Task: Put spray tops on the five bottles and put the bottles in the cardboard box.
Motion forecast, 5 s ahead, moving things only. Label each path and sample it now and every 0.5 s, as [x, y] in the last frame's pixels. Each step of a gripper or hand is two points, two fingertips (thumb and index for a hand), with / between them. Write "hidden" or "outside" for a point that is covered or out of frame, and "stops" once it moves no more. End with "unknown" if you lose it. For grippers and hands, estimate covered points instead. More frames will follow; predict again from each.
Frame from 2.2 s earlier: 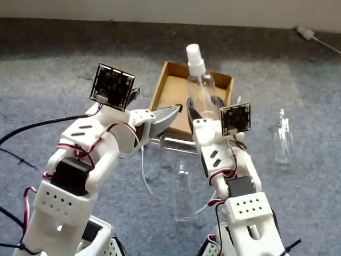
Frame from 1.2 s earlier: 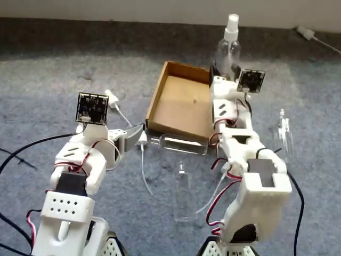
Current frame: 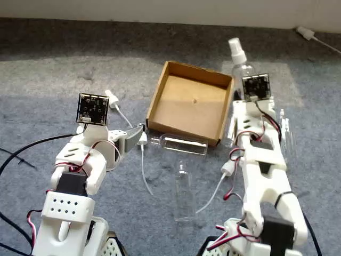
clear bottle with white spray top: [244, 75] [302, 120] [297, 127] [292, 133] [304, 129] [308, 137] [304, 144] stops
clear plastic bottle: [283, 139] [283, 139] [283, 139] [283, 139] [283, 139] [283, 139] [284, 139] [284, 138] [281, 137] [277, 136] [277, 136]
right gripper: [236, 91]/[258, 89] [283, 128]/[305, 136] [281, 136]/[303, 143] [279, 145]/[300, 150] [294, 141]/[314, 146] [300, 144]/[319, 148] [295, 145]/[315, 146] [295, 139]/[315, 141] [293, 136]/[314, 138] [292, 137]/[313, 140] [292, 138]/[313, 141]

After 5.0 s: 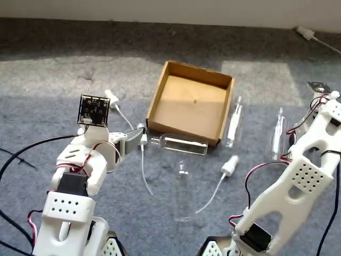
clear bottle with white spray top: [306, 143] [313, 136] [308, 85] [248, 92] [226, 76] [226, 70] [229, 72] [229, 70] [227, 69] [228, 68] [232, 65]
cardboard box: [191, 103] [191, 103] [191, 103] [191, 103] [191, 103] [191, 103] [193, 102] [193, 102] [195, 99] stops
left gripper: [99, 121]/[144, 129] [99, 121]/[144, 129] [99, 121]/[144, 129] [99, 121]/[144, 129] [99, 121]/[144, 129] [103, 116]/[147, 124] [110, 107]/[151, 116] [130, 96]/[166, 106] [134, 95]/[169, 104] stops
right gripper: [292, 138]/[313, 141] [302, 130]/[322, 135] [304, 76]/[323, 84] [243, 82]/[264, 90] [216, 66]/[239, 71] [214, 62]/[237, 65] [219, 63]/[241, 65] [218, 62]/[241, 65] [215, 60]/[239, 59] [216, 58]/[240, 58] [219, 55]/[243, 54]

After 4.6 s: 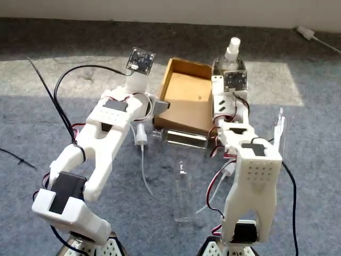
clear bottle with white spray top: [229, 68] [232, 64] [231, 66] [229, 68] [228, 70] [230, 72] [233, 73] [230, 74] [228, 76] stops
left gripper: [134, 95]/[169, 105] [134, 95]/[169, 105] [132, 95]/[168, 104] [131, 94]/[166, 103] [129, 94]/[165, 103] [129, 94]/[165, 103] [129, 94]/[165, 103] [126, 94]/[162, 102] [122, 93]/[158, 101] [113, 94]/[152, 101] [90, 107]/[135, 110]
right gripper: [216, 58]/[240, 58] [220, 54]/[244, 53] [219, 56]/[242, 55] [217, 58]/[241, 57] [216, 60]/[239, 59] [218, 59]/[244, 58] [221, 59]/[249, 57] [228, 45]/[258, 45] [234, 32]/[267, 34] [237, 43]/[262, 44] [231, 93]/[242, 92]

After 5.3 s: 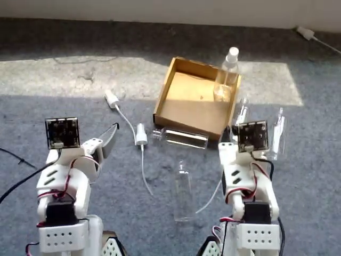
white spray top with tube: [316, 39] [316, 39] [316, 39] [316, 39] [316, 39] [316, 39] [316, 36] [316, 33] [288, 95] [248, 148] [248, 148]
left gripper: [70, 125]/[118, 125] [60, 149]/[104, 145] [62, 172]/[104, 167] [66, 180]/[107, 177] stops
right gripper: [227, 127]/[236, 126] [221, 153]/[229, 152] [218, 173]/[225, 172] [218, 179]/[225, 178] stops
human hand: outside outside outside outside outside outside outside outside [290, 116]/[287, 107] [316, 185]/[310, 169] outside

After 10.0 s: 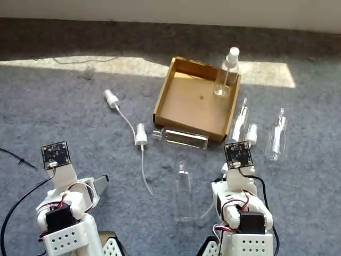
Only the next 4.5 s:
clear plastic bottle: [277, 136] [277, 136] [277, 136] [277, 136] [277, 136] [277, 136] [277, 136] [278, 136] [289, 134] hidden
right gripper: [218, 179]/[225, 178] [218, 179]/[225, 178] [227, 171]/[234, 170] [243, 155]/[254, 156] [264, 135]/[280, 139] [278, 121]/[300, 125] [270, 124]/[293, 129] [267, 126]/[288, 131] [277, 123]/[298, 130] [267, 139]/[289, 144]

